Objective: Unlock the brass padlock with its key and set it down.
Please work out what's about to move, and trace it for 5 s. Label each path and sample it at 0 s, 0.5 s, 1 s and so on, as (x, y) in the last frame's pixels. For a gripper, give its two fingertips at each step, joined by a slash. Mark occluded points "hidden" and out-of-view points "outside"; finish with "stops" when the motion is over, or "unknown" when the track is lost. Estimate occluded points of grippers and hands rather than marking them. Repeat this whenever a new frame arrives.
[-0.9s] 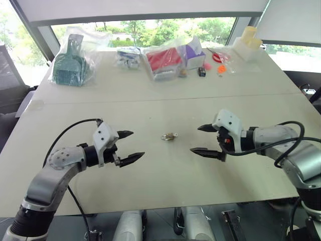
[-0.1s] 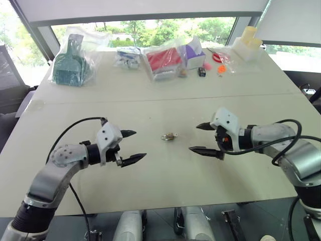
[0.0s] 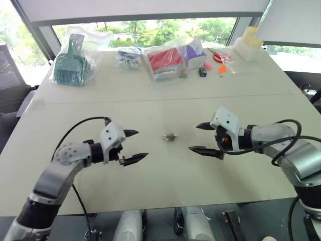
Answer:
brass padlock: (169, 137) (169, 137) (170, 137) (164, 137) (147, 136) (143, 133) (143, 129) (143, 126) (143, 122) (143, 119) (143, 118)
small silver key: (176, 135) (176, 135) (177, 135) (171, 135) (155, 135) (152, 132) (152, 128) (151, 126) (152, 121) hidden hidden
left gripper: (139, 132)/(149, 153) (159, 127)/(167, 147) (171, 127)/(176, 143) (167, 132)/(170, 139) (152, 132)/(154, 138) (148, 129)/(150, 135) (148, 125)/(150, 132) (148, 122)/(150, 129) (148, 118)/(150, 125) (148, 115)/(150, 121) (148, 114)/(150, 120)
right gripper: (196, 127)/(188, 148) (195, 128)/(186, 148) (195, 129)/(185, 149) (186, 121)/(175, 142) (165, 114)/(160, 138) (158, 117)/(155, 134) (154, 121)/(153, 129) (150, 125)/(150, 126) (147, 110)/(149, 127) (146, 110)/(148, 123) (146, 115)/(148, 120)

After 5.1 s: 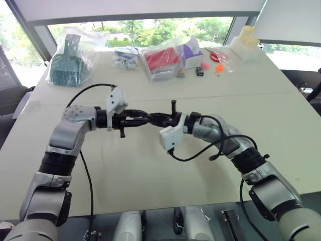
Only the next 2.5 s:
brass padlock: (143, 118) (142, 120) (143, 119) (143, 119) (145, 119) (150, 119)
left gripper: (148, 114)/(150, 120) (141, 105)/(149, 124) (138, 115)/(138, 117) (141, 121)/(142, 122) (139, 122)/(139, 124) (134, 128)/(134, 130)

